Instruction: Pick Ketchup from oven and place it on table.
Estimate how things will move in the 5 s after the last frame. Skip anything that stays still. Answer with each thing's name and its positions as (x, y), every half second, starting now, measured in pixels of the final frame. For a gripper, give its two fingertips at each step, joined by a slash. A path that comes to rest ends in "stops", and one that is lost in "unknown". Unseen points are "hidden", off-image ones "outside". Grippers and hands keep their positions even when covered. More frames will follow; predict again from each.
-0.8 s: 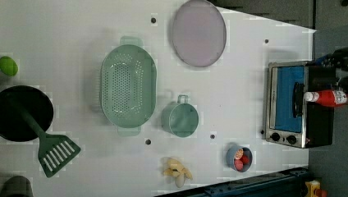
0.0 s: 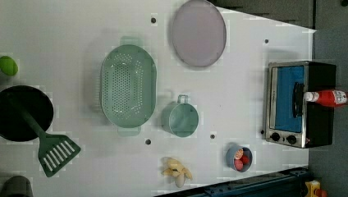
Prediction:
red ketchup bottle: (327, 98) (327, 98) (327, 98) (327, 98) (327, 98) (328, 97) (328, 97) (336, 97) (346, 92) (343, 86) (301, 82)
black robot gripper: outside outside outside outside outside outside (337, 90)/(337, 106) outside outside outside (266, 71)/(288, 88)

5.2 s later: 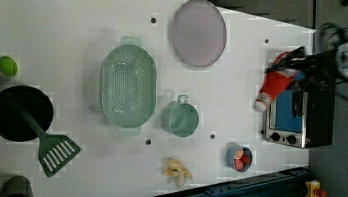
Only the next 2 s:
red ketchup bottle: (277, 81) (249, 94) (238, 102) (223, 108) (222, 107)
black robot gripper: (266, 71)/(288, 88) (241, 85)/(259, 100) (235, 91)/(248, 107) (234, 86)/(246, 105) (247, 75)/(260, 95)

